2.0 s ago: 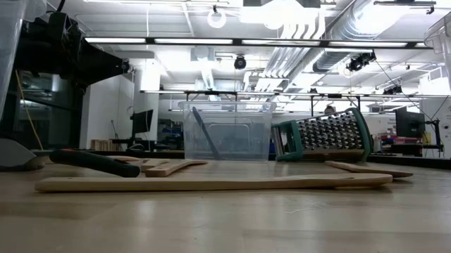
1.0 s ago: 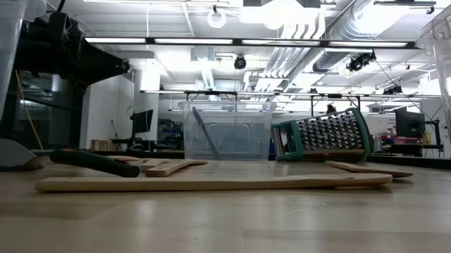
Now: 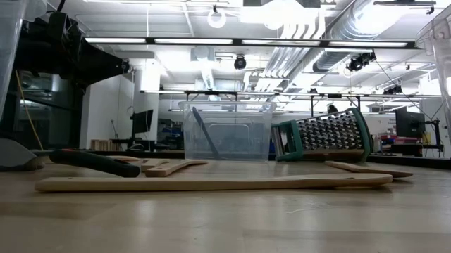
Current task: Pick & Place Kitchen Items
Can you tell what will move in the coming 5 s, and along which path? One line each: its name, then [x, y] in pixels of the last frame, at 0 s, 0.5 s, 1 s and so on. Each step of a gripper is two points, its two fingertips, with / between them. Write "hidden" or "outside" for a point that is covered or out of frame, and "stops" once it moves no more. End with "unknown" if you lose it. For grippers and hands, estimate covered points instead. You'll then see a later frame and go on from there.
robot's right gripper: outside outside [408, 10]/[420, 27] [350, 61]/[371, 64] [338, 84]/[359, 84] [340, 118]/[362, 119] [342, 142]/[365, 144] [344, 156]/[367, 157] [342, 175]/[366, 175] [346, 176]/[367, 176] [352, 176]/[362, 176]

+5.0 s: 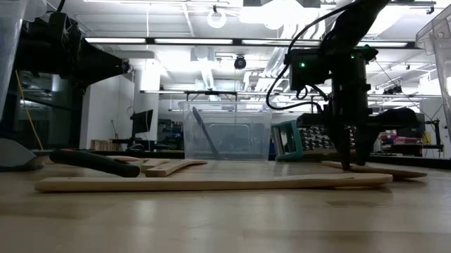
wooden spoon: [374, 170] [377, 167] [372, 142] [344, 109] [310, 80] [292, 65] [279, 51] [268, 38] [266, 31] [270, 25] [270, 22]
robot's left gripper: [122, 73]/[122, 65] [122, 73]/[122, 65] [122, 73]/[122, 65] [122, 73]/[122, 65] [122, 75]/[123, 67] [122, 64]/[123, 54] [124, 41]/[124, 29] [159, 23]/[160, 6] [209, 17]/outside [233, 14]/outside [235, 4]/outside
robot's right gripper: [352, 176]/[362, 176] [349, 170]/[357, 170] [333, 144]/[339, 147] [307, 99]/[310, 105] [282, 63]/[283, 69] [270, 49]/[271, 56] [260, 34]/[261, 41] [255, 25]/[256, 32] [254, 17]/[254, 24] [256, 9]/[255, 17] [256, 0]/[255, 8]

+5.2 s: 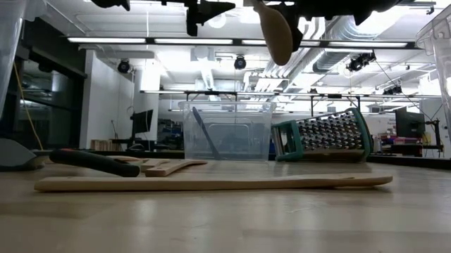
wooden spoon: [269, 21] [259, 27] [246, 31] [245, 28] [246, 20] [248, 11] hidden hidden [233, 1] hidden hidden
robot's left gripper: [235, 4]/outside outside [235, 4]/outside [236, 8]/outside outside outside outside outside outside outside outside
robot's right gripper: outside/[254, 7] [248, 6]/[246, 14] [237, 12]/[236, 19] [237, 10]/[236, 18] [238, 10]/[236, 18] outside/[250, 6] outside/[268, 8] outside/[271, 16] outside/[272, 18] [282, 1]/[274, 23] [280, 4]/[273, 25]

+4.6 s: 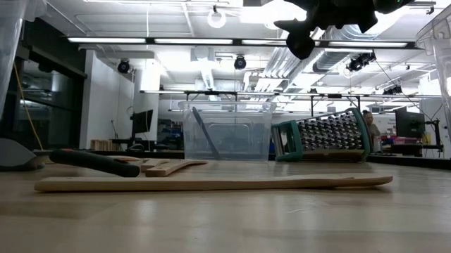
clear plastic bin: [10, 46] [10, 46] [10, 46] [10, 46] [10, 46] [9, 35] [8, 20] hidden hidden hidden hidden
robot's left gripper: outside outside outside outside outside outside outside outside [113, 4]/outside [115, 62]/[112, 56] [89, 108]/[68, 102]
robot's right gripper: [282, 1]/[274, 23] [280, 4]/[273, 25] [277, 12]/[271, 32] [277, 13]/[272, 33] [276, 14]/[272, 34] [276, 19]/[272, 39] [277, 21]/[273, 40] [278, 23]/[274, 42] [278, 25]/[275, 44] [281, 33]/[278, 52] [279, 34]/[278, 54]

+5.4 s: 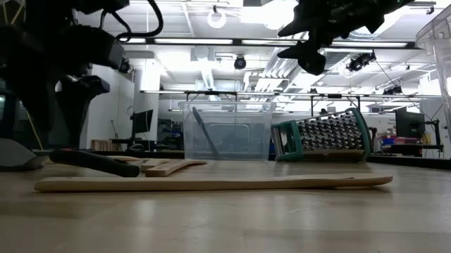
turner with black and red handle: [56, 159] [56, 159] [56, 159] [58, 159] [59, 158] [58, 156] [73, 134] [124, 98] [183, 64] [210, 48] [231, 35]
robot's left gripper: [81, 132]/[55, 128] [69, 152]/[34, 152] [67, 167]/[35, 169] [61, 167]/[52, 168] [61, 167]/[51, 168] [60, 167]/[52, 168] [81, 146]/[73, 147] [153, 90]/[151, 91] [213, 60]/[215, 59] [238, 36]/[241, 34] [244, 24]/[247, 22]
robot's right gripper: [278, 36]/[278, 55] [278, 36]/[277, 55] [277, 37]/[277, 55] [276, 39]/[276, 56] [277, 37]/[277, 55] [277, 37]/[277, 55] [277, 37]/[277, 55] [277, 37]/[277, 55] [280, 36]/[274, 49] [266, 2]/[261, 17] outside

